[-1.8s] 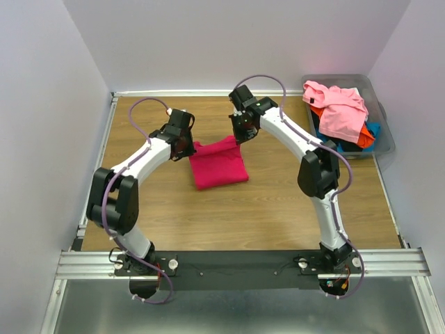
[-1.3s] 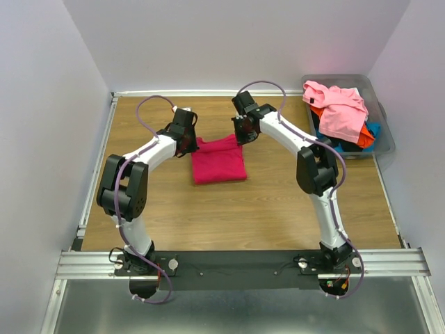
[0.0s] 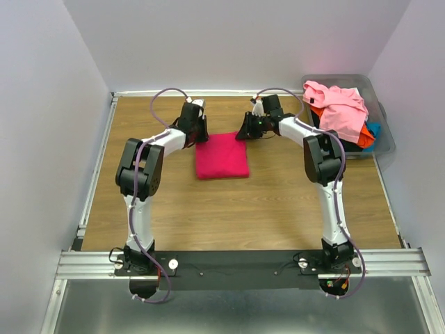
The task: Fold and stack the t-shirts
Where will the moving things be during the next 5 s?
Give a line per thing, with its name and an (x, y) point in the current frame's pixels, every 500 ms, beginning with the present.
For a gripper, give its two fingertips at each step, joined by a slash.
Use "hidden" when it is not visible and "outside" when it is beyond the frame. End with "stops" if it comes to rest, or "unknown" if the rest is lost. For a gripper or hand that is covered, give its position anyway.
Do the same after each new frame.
robot's left gripper: (203, 136)/(208, 136) (198, 130)/(214, 128) (206, 159)/(209, 158) (202, 176)/(207, 174) (166, 162)/(187, 155) (153, 167)/(175, 159) (153, 167)/(175, 159) (160, 164)/(181, 157) (193, 125)/(199, 123) (207, 129)/(210, 129) (195, 129)/(210, 125)
robot's right gripper: (236, 137)/(239, 138) (239, 133)/(243, 134) (237, 156)/(240, 157) (242, 166)/(244, 168) (206, 162)/(209, 163) (203, 165)/(206, 168) (201, 146)/(204, 149) (208, 150)/(211, 153) (228, 120)/(231, 123) (238, 122)/(241, 125) (241, 126)/(245, 129)

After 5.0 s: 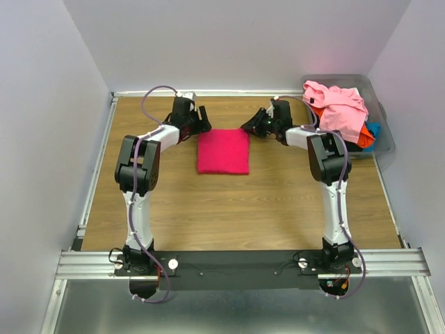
magenta folded t-shirt: (224, 151) (224, 151) (224, 151) (224, 151) (224, 150) (212, 144) (178, 127) (148, 113) (129, 109) stops
robot's left gripper: (195, 129)/(210, 125) (183, 140)/(202, 134) (193, 177)/(205, 161) (216, 183)/(222, 165) (222, 171)/(223, 163) (215, 164)/(215, 163) (176, 137)/(176, 136) (140, 122)/(140, 121) (124, 120)/(124, 119) (121, 116)/(121, 114) (124, 134)/(121, 114)
robot's right gripper: (241, 126)/(245, 129) (255, 121)/(270, 126) (270, 158)/(287, 161) (274, 160)/(291, 161) (273, 165)/(290, 164) (271, 168)/(287, 166) (272, 158)/(290, 157) (272, 144)/(291, 147) (267, 135)/(287, 138) (267, 134)/(287, 137) (272, 134)/(293, 137)

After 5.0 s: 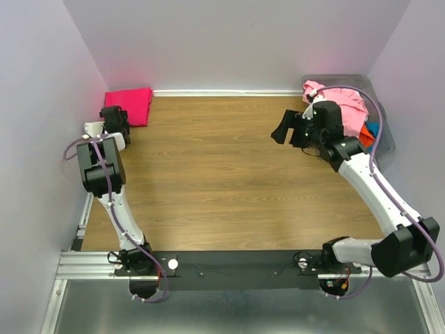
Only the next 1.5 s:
robot's left gripper: (124, 134)/(121, 114) (134, 135)/(142, 115) (112, 131)/(133, 118) (77, 177)/(99, 160)
robot's right gripper: (272, 134)/(293, 137) (302, 137)/(327, 142) (343, 143)/(372, 153) (350, 152)/(380, 161)

